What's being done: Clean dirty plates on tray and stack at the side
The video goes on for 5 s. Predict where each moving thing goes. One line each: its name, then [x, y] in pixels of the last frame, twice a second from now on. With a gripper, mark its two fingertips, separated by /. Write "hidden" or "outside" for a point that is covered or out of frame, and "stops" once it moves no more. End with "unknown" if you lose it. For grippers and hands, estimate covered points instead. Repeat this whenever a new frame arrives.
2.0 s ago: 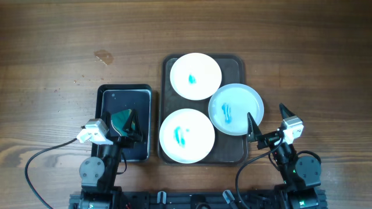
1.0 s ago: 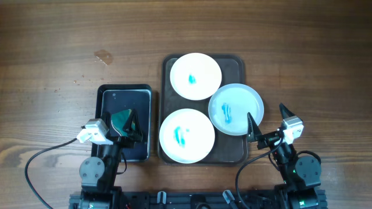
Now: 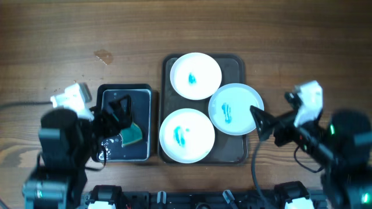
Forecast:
green and yellow sponge: [126, 127] [126, 127] [128, 130] [128, 129] [130, 133] [130, 136] [130, 137] [131, 139] [131, 138] [130, 118] [154, 115]
robot's left gripper: [99, 108]/[128, 98] [108, 132]/[135, 116] [129, 138]/[135, 135] [119, 128]/[134, 121] [128, 132]/[130, 131] [123, 131]/[135, 124] [121, 136]/[135, 128] [128, 138]/[132, 135] [130, 137]/[131, 137] [128, 121]/[128, 121] [152, 118]/[152, 118]
robot's right gripper: [252, 109]/[284, 96] [228, 110]/[244, 106] [217, 121]/[234, 120] [222, 117]/[242, 116] [223, 134]/[241, 133] [214, 139]/[229, 137] [212, 142]/[227, 141] [213, 143]/[229, 143] [212, 142]/[228, 142] [210, 147]/[218, 146] [209, 132]/[209, 132]

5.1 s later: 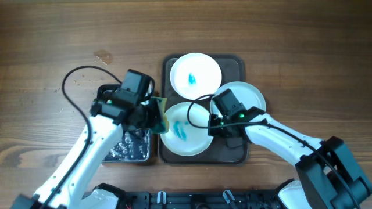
white plate: [187, 129] [194, 126] [196, 125] [197, 123] [198, 122] [198, 122] [197, 123] [197, 125] [197, 126] [196, 126] [181, 119]
light blue plate: [238, 107] [244, 101] [246, 100] [247, 99] [248, 98] stops
green and yellow sponge: [159, 115] [188, 117] [192, 118] [196, 120] [201, 124] [187, 120] [201, 116] [189, 121] [162, 127] [138, 133] hidden
robot's left gripper: [157, 118]/[157, 118] [192, 120]/[192, 120] [183, 127]/[183, 127] [203, 120]/[203, 120] [212, 128]/[212, 128] [176, 123]/[176, 123] [210, 118]/[210, 118] [186, 128]/[186, 128] [144, 117]/[144, 117] [126, 135]/[135, 130] [104, 124]/[122, 109]
robot's right gripper: [213, 129]/[213, 130] [220, 128]/[221, 128] [221, 128]/[221, 128] [223, 127]/[223, 127] [224, 127]/[224, 127] [223, 128]/[223, 128] [224, 128]/[224, 128] [223, 128]/[224, 128] [223, 128]/[224, 128] [222, 125]/[222, 125] [222, 109]/[222, 109]

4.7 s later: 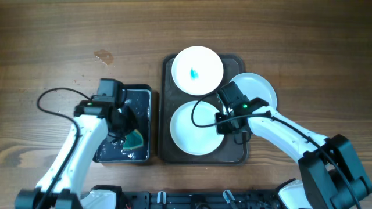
white plate: [197, 128] [170, 113] [143, 98] [133, 91] [133, 90] [132, 88] [140, 96] [225, 85] [308, 75] [306, 87] [305, 94]
robot's left gripper: [124, 134]/[137, 126] [88, 125]/[108, 102] [85, 127]/[103, 102] stops
robot's right gripper: [224, 128]/[224, 128] [203, 97]/[203, 97] [162, 83]/[162, 82] [148, 88]/[148, 88] [147, 85]/[147, 85] [144, 86]/[144, 86] [154, 83]/[154, 83] [256, 42]/[256, 43] [331, 102]/[332, 102] [305, 95]/[313, 104] [269, 81]/[278, 83]

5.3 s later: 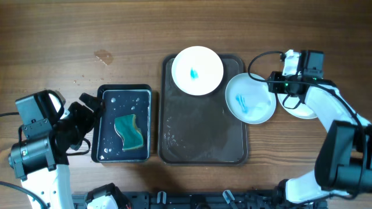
light blue plate: [251, 98] [240, 93] [227, 103] [214, 115] [205, 122] stops
green and yellow sponge: [129, 132] [129, 132] [129, 132] [129, 132] [129, 132] [130, 134] [131, 133] [130, 128] [129, 129] [131, 129] [152, 108]
robot's left gripper: [85, 127]/[103, 102] [85, 127]/[103, 102] [85, 127]/[103, 102] [85, 127]/[103, 102] [110, 135]/[133, 116] [132, 146]/[139, 141] [127, 132]/[134, 128] [126, 119]/[126, 119] [123, 126]/[133, 121] [128, 131]/[128, 131] [147, 105]/[147, 105]
robot's right gripper: [268, 81]/[278, 82] [261, 97]/[262, 97] [239, 115]/[240, 115] [230, 113]/[235, 113] [237, 112]/[244, 112] [236, 113]/[244, 113] [237, 113]/[244, 114] [237, 113]/[244, 114] [237, 114]/[244, 114] [227, 116]/[235, 115] [227, 116]/[227, 116]

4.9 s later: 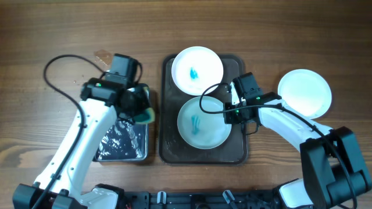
light blue plate: [205, 122] [202, 121] [202, 121] [206, 118] [205, 119] [200, 123] [199, 123] [199, 120] [175, 106] [138, 100] [130, 95]
green and yellow sponge: [144, 108] [203, 107] [187, 120] [209, 118] [207, 120] [177, 122] [138, 120] [126, 137] stops
robot's left gripper: [140, 107]/[140, 107] [204, 110]/[204, 110] [183, 119]/[183, 119] [213, 115]/[214, 115] [210, 128]/[210, 128] [176, 125]/[176, 125] [124, 113]/[124, 113] [119, 137]/[131, 128] [86, 120]/[110, 96] [62, 130]/[89, 103] [58, 131]/[85, 103]
robot's right gripper: [227, 116]/[228, 116] [227, 117]/[228, 117] [227, 118]/[228, 118] [231, 118]/[231, 118] [227, 120]/[227, 120] [224, 121]/[225, 121] [225, 121]/[225, 121] [228, 125]/[228, 125] [199, 95]/[199, 95] [157, 83]/[157, 83] [147, 87]/[147, 87]

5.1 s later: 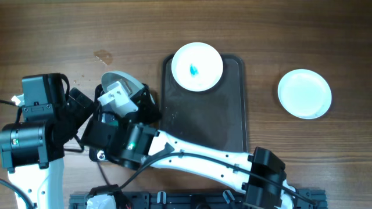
light blue plate: [128, 94] [129, 93] [131, 91] [218, 60] [290, 73] [306, 95] stops
white plate: [197, 67] [197, 67] [197, 67] [197, 67] [197, 67] [198, 70] [200, 75] [201, 81] [203, 101] [205, 120] [205, 120]
robot's left gripper: [58, 131]/[84, 103] [58, 131]/[84, 103] [58, 131]/[84, 103] [58, 131]/[84, 103] [58, 131]/[84, 103] [58, 131]/[84, 103] [58, 131]/[84, 103] [58, 131]/[84, 103] [58, 131]/[84, 103] [92, 130]/[113, 111] [132, 146]/[137, 143]
robot's right gripper: [145, 89]/[145, 89] [145, 89]/[145, 89] [149, 85]/[149, 85] [237, 48]/[237, 48] [337, 98]/[337, 99] [293, 71]/[306, 80] [216, 66]/[232, 63] [222, 78]/[222, 78] [239, 101]/[240, 102] [230, 119]/[241, 121] [231, 109]/[243, 109]

